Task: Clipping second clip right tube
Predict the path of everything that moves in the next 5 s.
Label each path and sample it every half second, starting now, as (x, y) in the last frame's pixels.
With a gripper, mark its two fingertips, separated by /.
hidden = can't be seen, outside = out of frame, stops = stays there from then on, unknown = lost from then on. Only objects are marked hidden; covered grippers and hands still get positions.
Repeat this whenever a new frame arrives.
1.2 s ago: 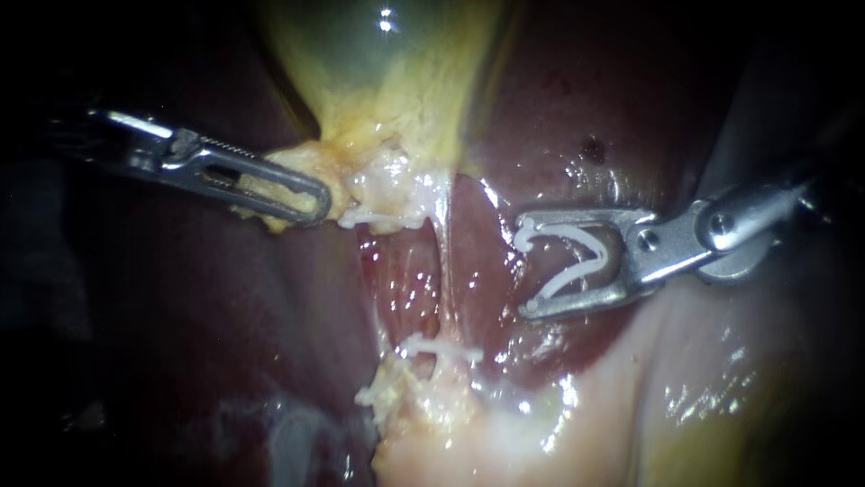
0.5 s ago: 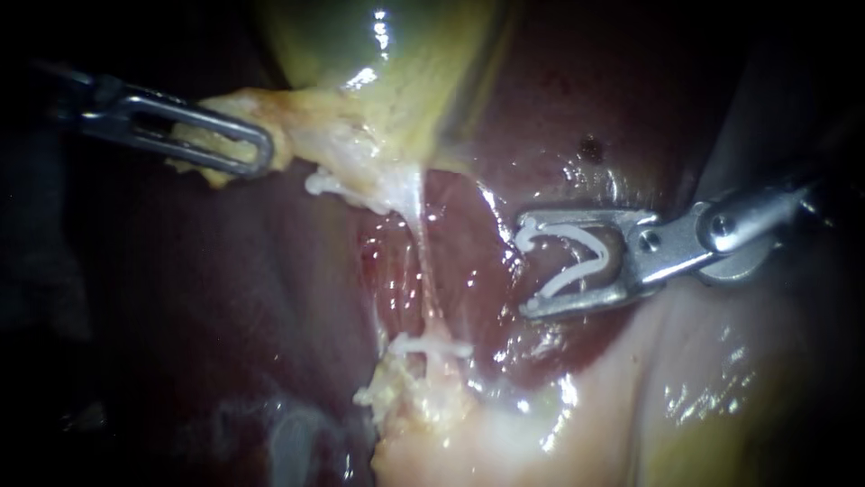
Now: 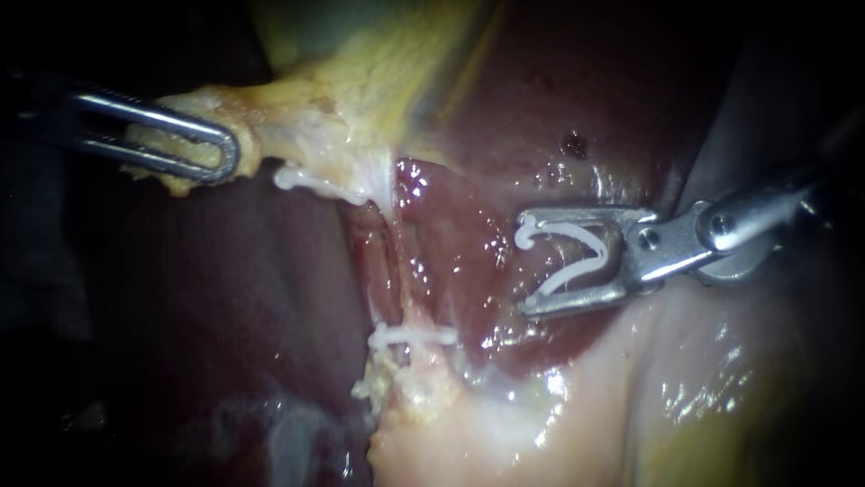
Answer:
white surgical clip: (562, 256) (546, 265) (500, 273) (461, 278) (430, 289) (408, 308) (401, 324) (391, 343) (386, 350) stops
thin pink tissue tube: (403, 261) (403, 261) (404, 262) (404, 263) (404, 264) (405, 265) (402, 270) (394, 276) stops
left gripper: (236, 158)/(230, 166) (239, 161)/(232, 169) (240, 165)/(233, 173) (241, 169)/(234, 177) (243, 172)/(236, 180) (246, 174)/(239, 182) stops
right gripper: (518, 216)/(520, 310) (501, 225)/(503, 318) (461, 241)/(455, 322) (426, 251)/(412, 325) (398, 262)/(381, 334) (376, 282)/(364, 355) (365, 299)/(359, 373) (350, 316)/(349, 393) (342, 326)/(342, 395) (337, 330)/(338, 386) (333, 334)/(334, 377)

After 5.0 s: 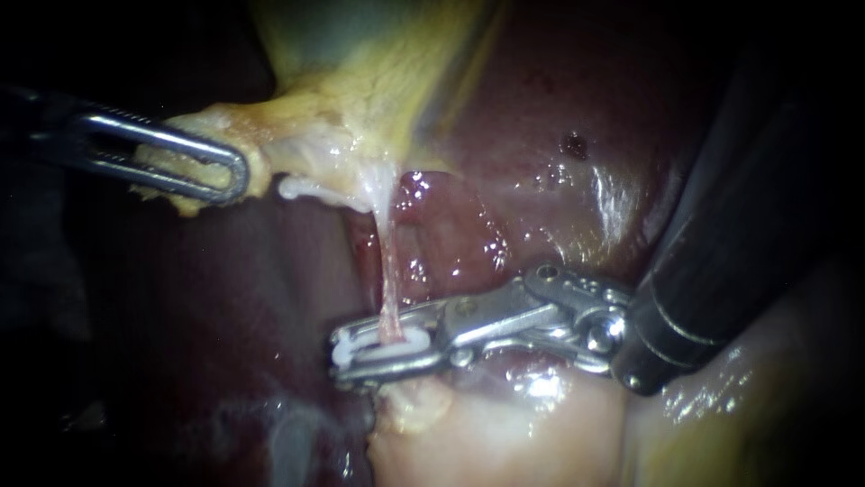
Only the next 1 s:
right gripper: (333, 334)/(334, 377) (334, 338)/(337, 364) (333, 332)/(337, 353)

